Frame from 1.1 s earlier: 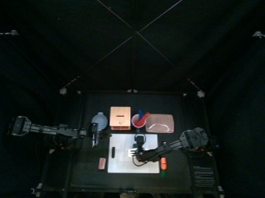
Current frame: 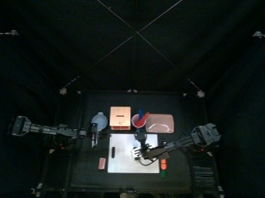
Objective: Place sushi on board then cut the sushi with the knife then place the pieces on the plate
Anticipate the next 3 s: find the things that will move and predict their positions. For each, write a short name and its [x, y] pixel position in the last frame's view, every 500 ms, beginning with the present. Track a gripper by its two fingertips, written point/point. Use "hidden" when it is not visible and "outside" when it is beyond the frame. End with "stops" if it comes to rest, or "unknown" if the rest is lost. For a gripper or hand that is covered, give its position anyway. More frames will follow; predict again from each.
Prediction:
robot's left gripper: [109, 136]/[109, 136] [109, 135]/[109, 135] [109, 129]/[109, 130] stops
robot's right gripper: [134, 150]/[142, 148] [143, 130]/[150, 125] [149, 116]/[154, 110] [145, 114]/[148, 109] [144, 115]/[147, 109] [142, 119]/[145, 114] [142, 119]/[144, 115]

